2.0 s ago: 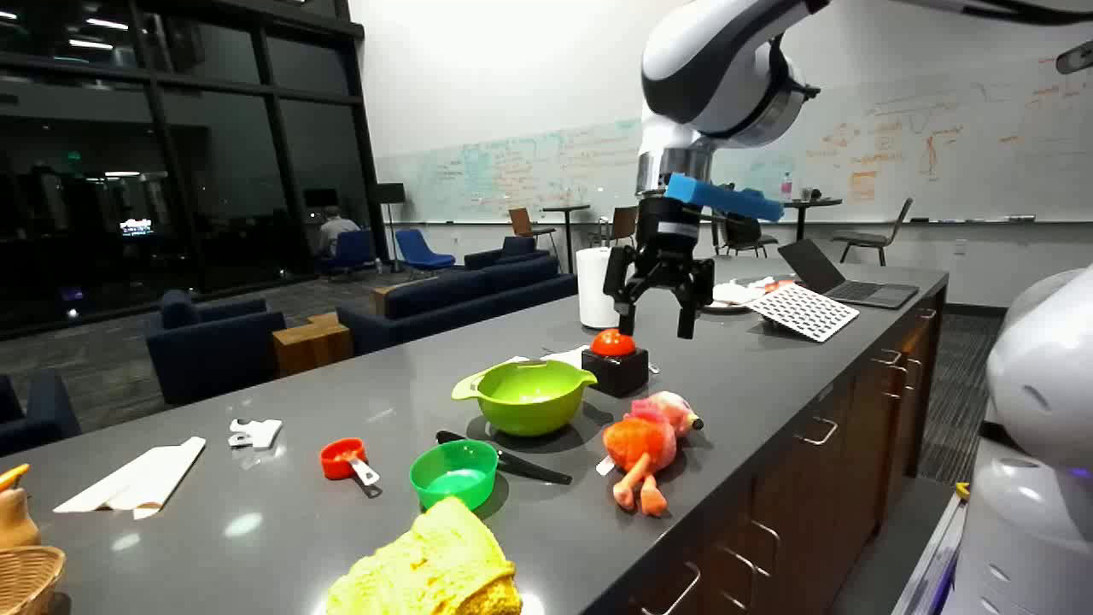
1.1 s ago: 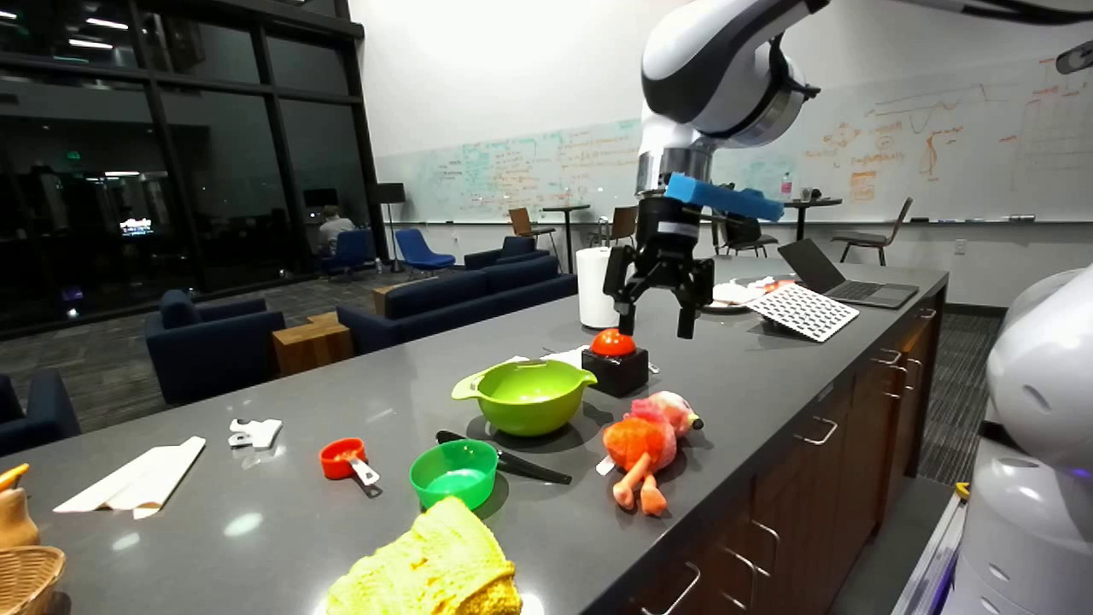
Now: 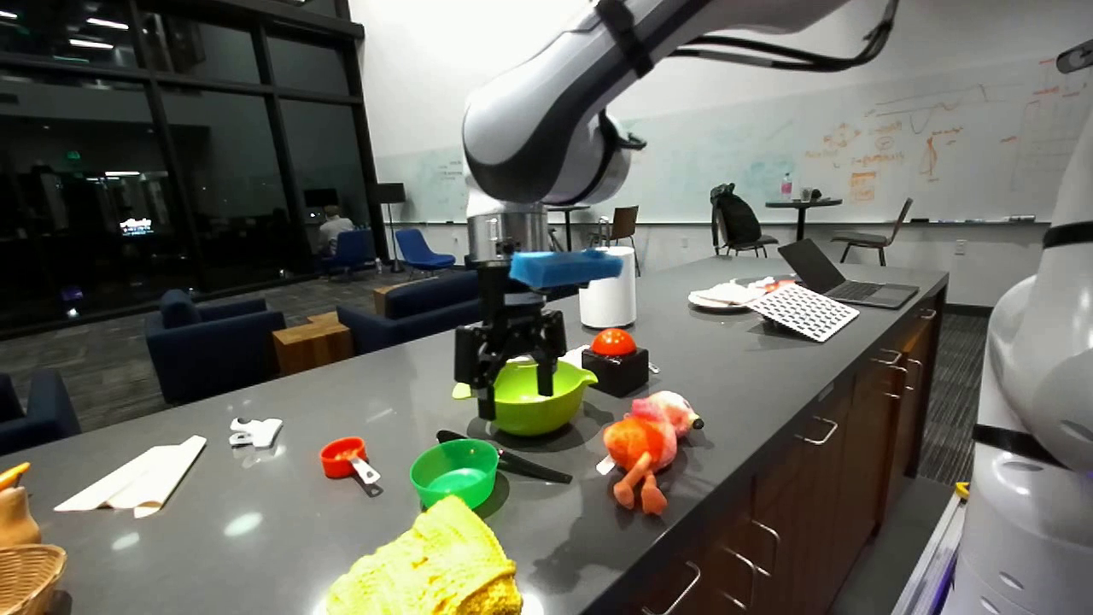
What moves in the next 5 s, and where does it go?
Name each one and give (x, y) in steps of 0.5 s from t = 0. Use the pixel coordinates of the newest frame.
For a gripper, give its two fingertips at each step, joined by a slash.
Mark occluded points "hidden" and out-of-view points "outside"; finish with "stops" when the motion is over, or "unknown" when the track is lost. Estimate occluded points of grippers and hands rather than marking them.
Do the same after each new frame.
gripper: (547, 396)/(495, 417) (435, 400)/(376, 415) (423, 405)/(363, 420) (425, 413)/(366, 429) (390, 442)/(329, 464) (367, 461)/(310, 487) (375, 455)/(321, 484) stops

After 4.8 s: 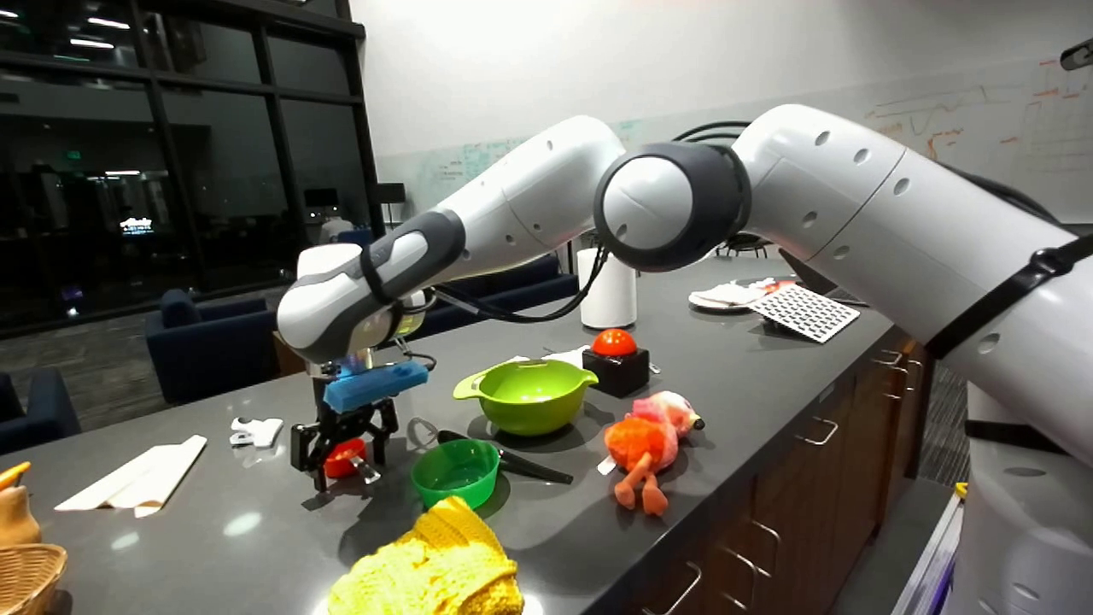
gripper: (378, 460)/(325, 486) (378, 461)/(325, 486) (378, 461)/(325, 486) (378, 460)/(324, 485) (384, 456)/(329, 482) (401, 445)/(347, 470) (396, 454)/(338, 477) (392, 469)/(336, 491) (382, 471)/(359, 480) stops

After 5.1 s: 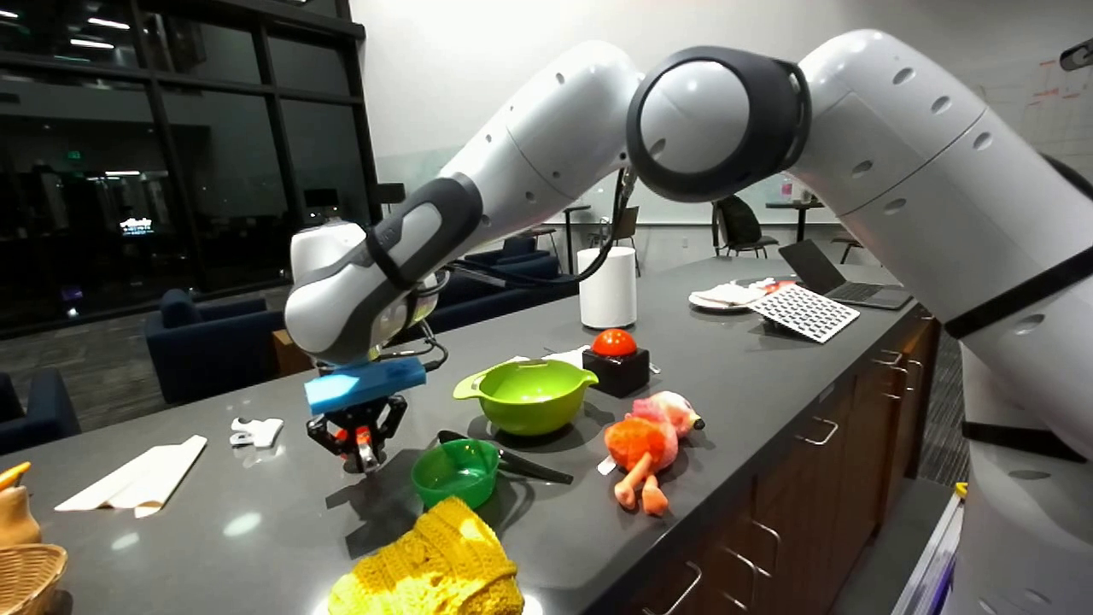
orange measuring cup: (355, 441) (380, 394) (420, 360) (455, 346) (435, 340) (474, 337) (499, 346) (492, 337) (490, 326) (492, 323) (487, 331)
gripper: (375, 462)/(363, 466) (392, 417)/(380, 420) (440, 377)/(429, 378) (467, 372)/(456, 371) (443, 369)/(432, 365) (476, 366)/(468, 360) (501, 376)/(495, 368) (487, 365)/(482, 356) (486, 354)/(484, 345) (486, 352)/(485, 342) (479, 361)/(479, 351)

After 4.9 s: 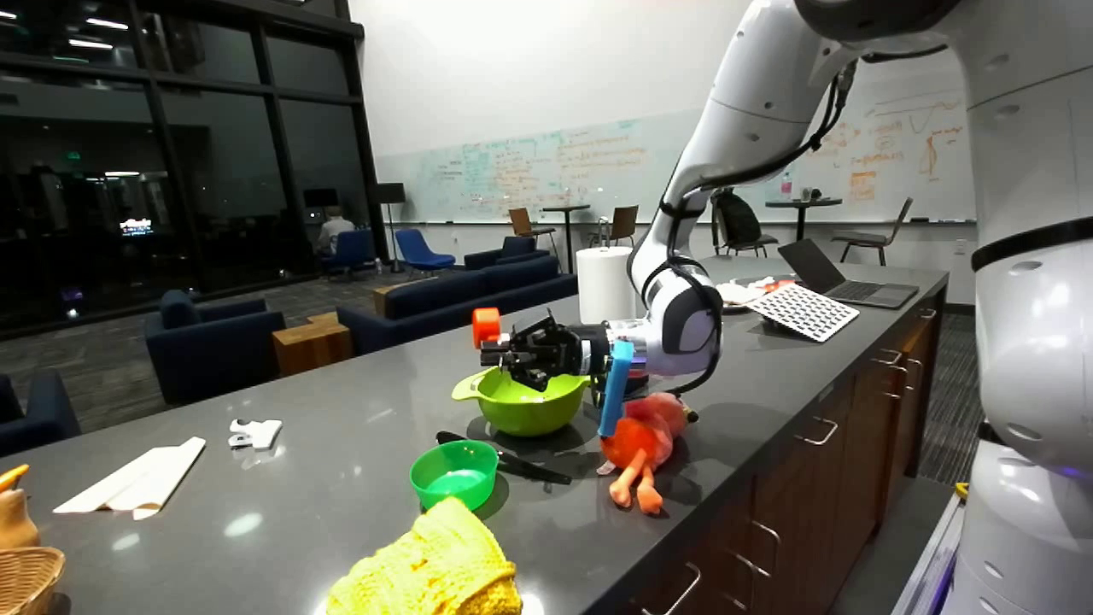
orange measuring cup: (487, 331) (488, 328) (498, 326) (504, 327) (505, 329) (505, 325) (507, 322) (506, 325) (499, 340) (474, 345) (461, 338)
gripper: (481, 359)/(481, 349) (482, 356)/(482, 346) (494, 348)/(494, 338) (499, 350)/(500, 341) (499, 352)/(500, 343) (498, 349)/(500, 340) (501, 343)/(503, 334) (501, 343)/(504, 334) (492, 362)/(493, 353) (471, 370)/(469, 361) (461, 367)/(458, 358)

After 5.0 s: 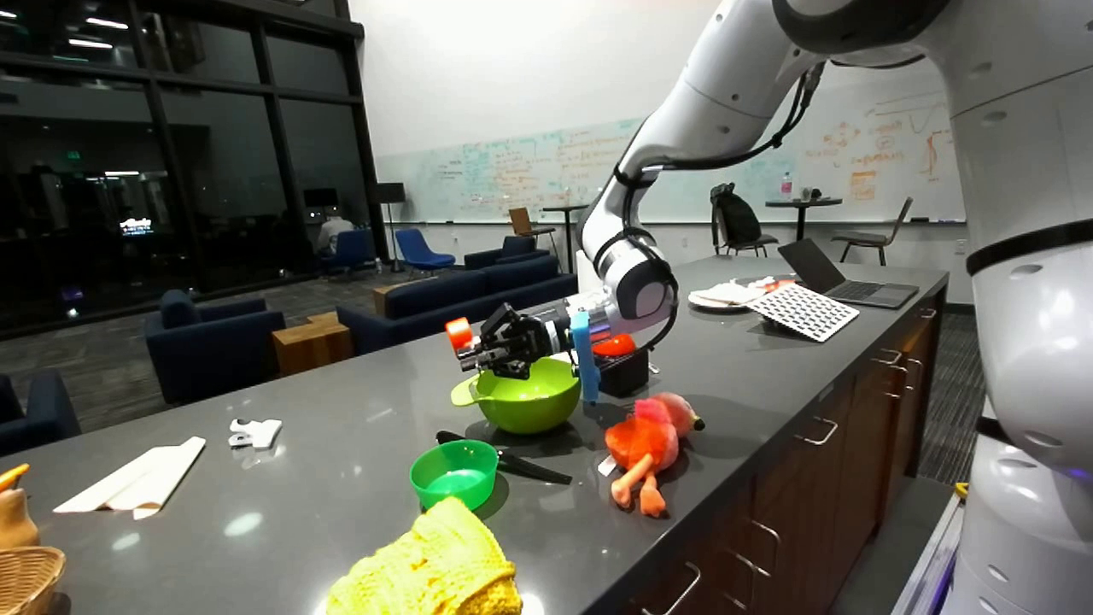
orange measuring cup: (461, 338) (460, 353) (457, 371) (444, 391) (414, 388) (374, 414) (357, 438) (353, 452) stops
gripper: (461, 367)/(458, 358) (468, 376)/(462, 368) (469, 394)/(460, 388) (464, 410)/(452, 409) (439, 401)/(427, 403) (394, 428)/(382, 431) (375, 452)/(363, 455) (371, 469)/(359, 473) (377, 464)/(347, 474) (388, 442)/(331, 461) (388, 420)/(331, 443)

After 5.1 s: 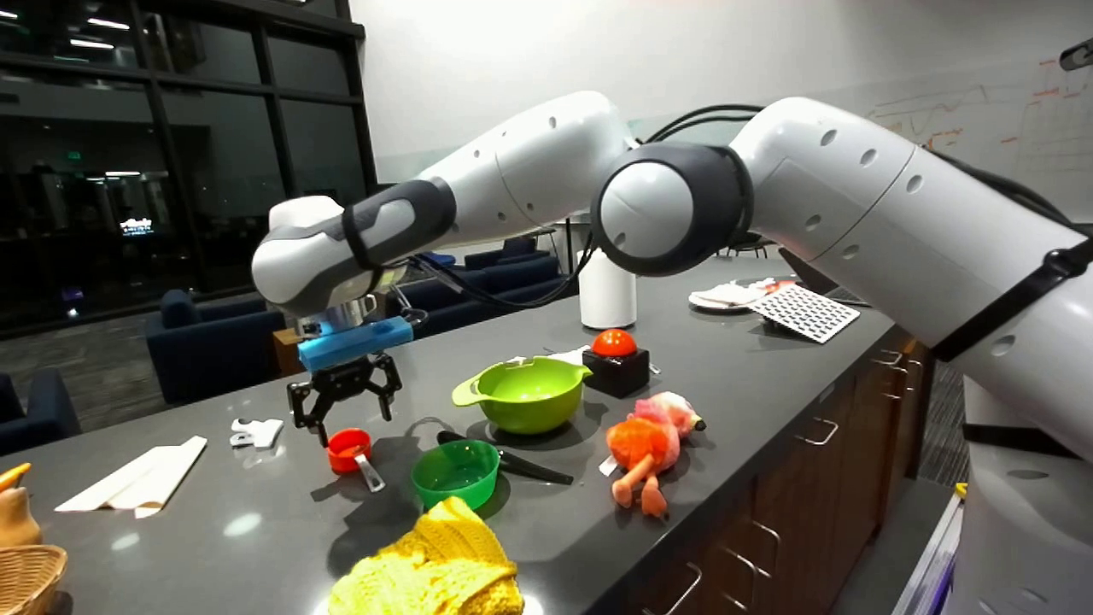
gripper: (386, 417)/(329, 440) (368, 413)/(303, 439) (385, 447)/(314, 476) (418, 472)/(344, 508) (429, 492)/(347, 534) (430, 494)/(348, 536) (425, 503)/(342, 547) (412, 516)/(331, 573) (416, 538)/(352, 607) (404, 561)/outside (392, 585)/outside

